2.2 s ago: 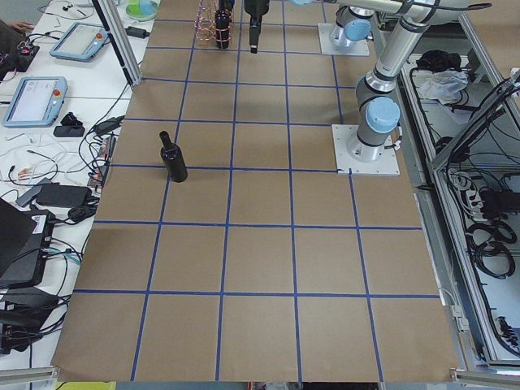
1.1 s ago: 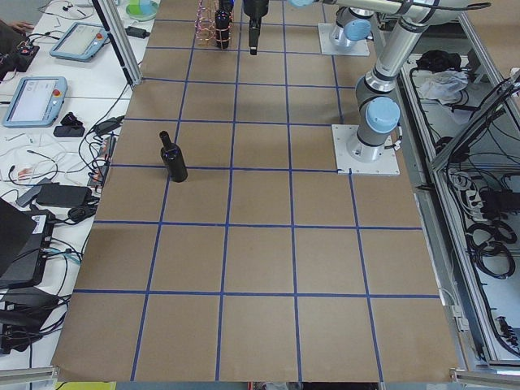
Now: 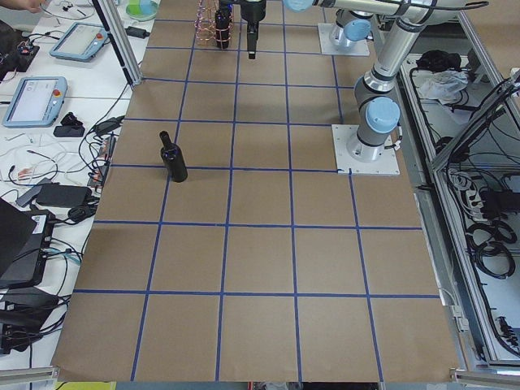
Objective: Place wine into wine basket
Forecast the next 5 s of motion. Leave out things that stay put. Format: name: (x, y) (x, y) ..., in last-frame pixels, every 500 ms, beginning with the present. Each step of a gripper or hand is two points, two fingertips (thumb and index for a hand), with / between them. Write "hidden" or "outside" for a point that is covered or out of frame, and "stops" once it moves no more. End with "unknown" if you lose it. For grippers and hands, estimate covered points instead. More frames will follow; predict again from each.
person's hand: (43, 4)/(41, 11) (74, 6)/(80, 12) stops
robot's left gripper: (252, 59)/(254, 42) (249, 70)/(248, 52) (241, 79)/(239, 61) (214, 88)/(214, 68) (193, 120)/(195, 99) (179, 138)/(181, 117) (169, 146)/(172, 125) (165, 150)/(167, 129) (163, 150)/(164, 130) (163, 150)/(165, 132) (163, 149)/(165, 136)

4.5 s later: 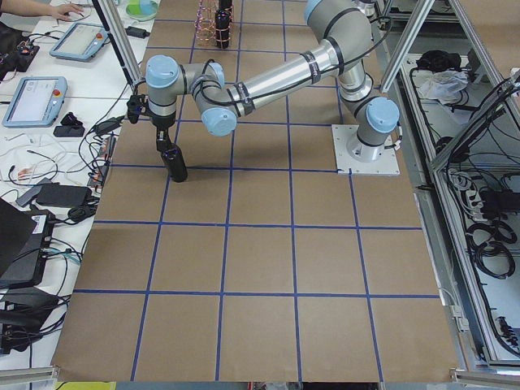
dark wine bottle: (173, 158) (174, 158) (174, 158) (175, 149) (178, 137) (196, 110) (214, 82) (224, 75) (234, 71) (242, 67) (242, 67)
person's hand: (79, 7)/(84, 14) (78, 6)/(84, 13) (70, 3)/(71, 9) outside outside outside outside outside outside outside outside
robot's left gripper: (163, 150)/(165, 131) (163, 149)/(165, 136) (164, 146)/(165, 139) (165, 140)/(165, 133) (172, 112)/(172, 105) (188, 85)/(188, 78) (210, 64)/(210, 58) (228, 56)/(228, 51) (235, 53)/(235, 48) stops

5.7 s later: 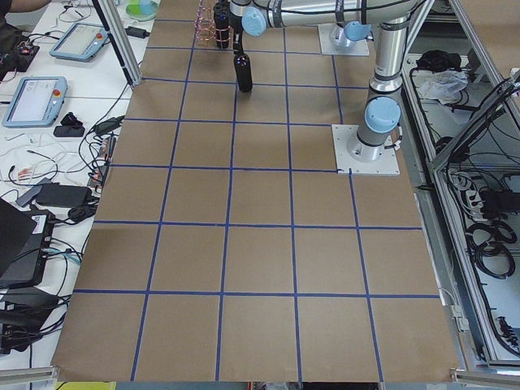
dark wine bottle: (242, 67) (244, 68) (245, 68) (245, 68) (245, 68) (245, 68) (245, 68) (245, 68) (245, 68) (245, 52) (242, 33)
robot's left gripper: (236, 55)/(237, 50) (237, 56)/(238, 46) (239, 52)/(240, 38) (236, 35)/(236, 19) (229, 49)/(227, 32) (241, 65)/(238, 48) (250, 65)/(247, 49) stops
robot's right gripper: outside outside outside outside (245, 13)/(247, 1) (241, 38)/(244, 24) (238, 50)/(240, 36) (240, 53)/(243, 40) (243, 52)/(244, 45) (243, 45)/(244, 40) (247, 6)/(247, 2)

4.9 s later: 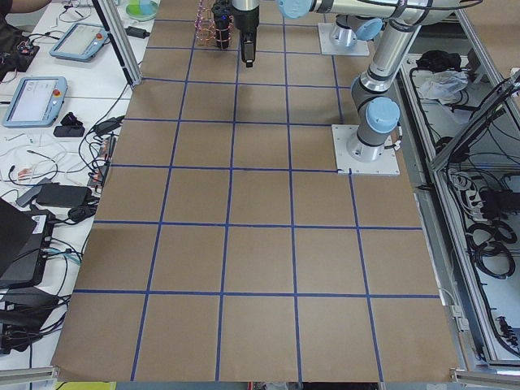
dark wine bottle: (246, 39) (229, 14) (226, 9) (226, 6) (225, 8) (225, 11) (225, 14) stops
robot's left gripper: (249, 67)/(247, 50) (251, 60)/(249, 42) (254, 50)/(254, 33) stops
robot's right gripper: (247, 16)/(247, 11) outside outside outside outside outside outside outside outside outside outside

